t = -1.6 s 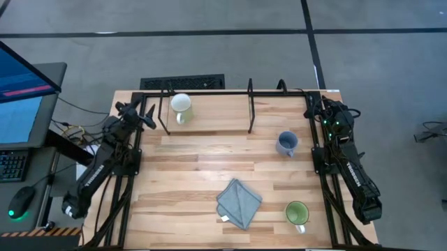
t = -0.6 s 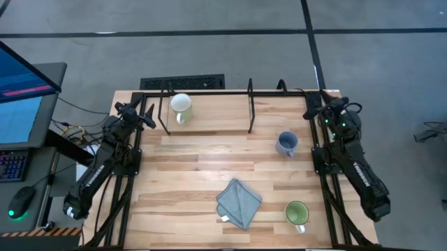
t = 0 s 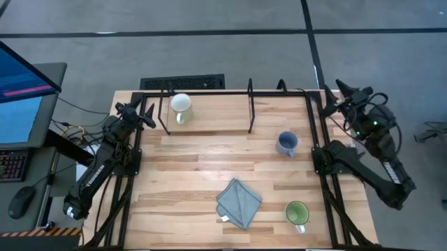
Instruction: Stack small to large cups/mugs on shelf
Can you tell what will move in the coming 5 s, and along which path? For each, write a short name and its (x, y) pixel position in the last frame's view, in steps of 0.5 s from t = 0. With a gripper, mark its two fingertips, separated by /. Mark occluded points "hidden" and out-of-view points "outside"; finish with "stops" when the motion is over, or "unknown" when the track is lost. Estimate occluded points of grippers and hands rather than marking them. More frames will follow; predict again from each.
robot's right gripper: (325, 84)/(336, 79) (310, 108)/(318, 102) (289, 118)/(292, 110) (270, 154)/(273, 143) (283, 183)/(289, 174) (298, 212)/(306, 204) (305, 236)/(315, 228) (304, 235)/(313, 227) (301, 236)/(311, 229) (299, 238)/(309, 231) (297, 234)/(307, 228)

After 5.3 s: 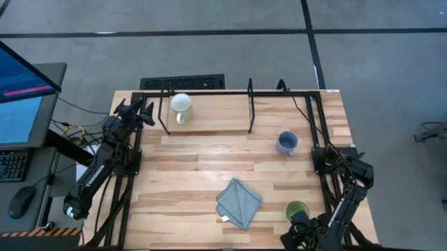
green mug: (297, 215) (297, 215) (297, 215) (296, 215) (294, 214) (288, 210) (278, 202) (256, 177) (231, 147) (218, 114) (214, 106)
robot's right gripper: (294, 231)/(305, 225) (294, 230)/(303, 226) (295, 229)/(302, 226) (297, 229)/(300, 227) (297, 228)/(299, 227) (291, 225)/(293, 223) (284, 217)/(286, 216) (259, 194)/(261, 192) (236, 158)/(238, 156) (220, 122)/(222, 120) (218, 114)/(220, 113)

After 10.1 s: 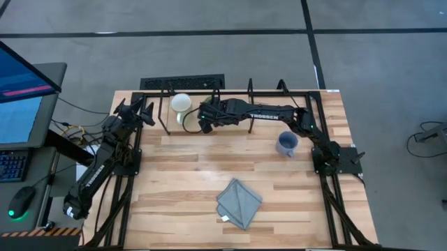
robot's right gripper: (216, 117)/(218, 116) (216, 117)/(218, 116) (216, 117)/(218, 116) (215, 118)/(217, 117) (215, 118)/(218, 117) (215, 118)/(218, 117) (214, 120)/(218, 118) (213, 119)/(220, 116) (208, 118)/(213, 115) (205, 122)/(211, 119) (202, 124)/(207, 120)

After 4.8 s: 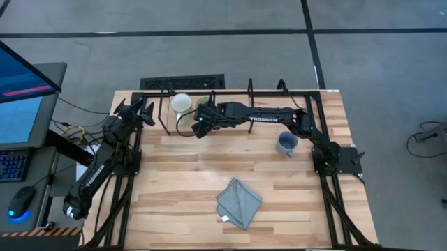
robot's right gripper: (204, 123)/(210, 120) (202, 124)/(207, 121) (200, 123)/(205, 120) (205, 122)/(210, 118) (226, 115)/(232, 111) (250, 125)/(256, 120) (253, 128)/(257, 120) (259, 100)/(263, 93) (267, 81)/(272, 74) (285, 112)/(288, 106) (290, 125)/(292, 119)

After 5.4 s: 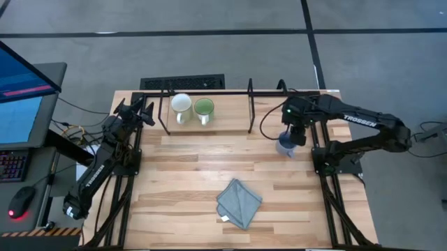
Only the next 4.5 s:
robot's right gripper: (291, 129)/(292, 122) (289, 135)/(290, 128) (285, 136)/(285, 130) (285, 135)/(285, 129) (284, 137)/(284, 131) (283, 137)/(284, 131) (284, 137)/(284, 131) (284, 136)/(285, 131) stops

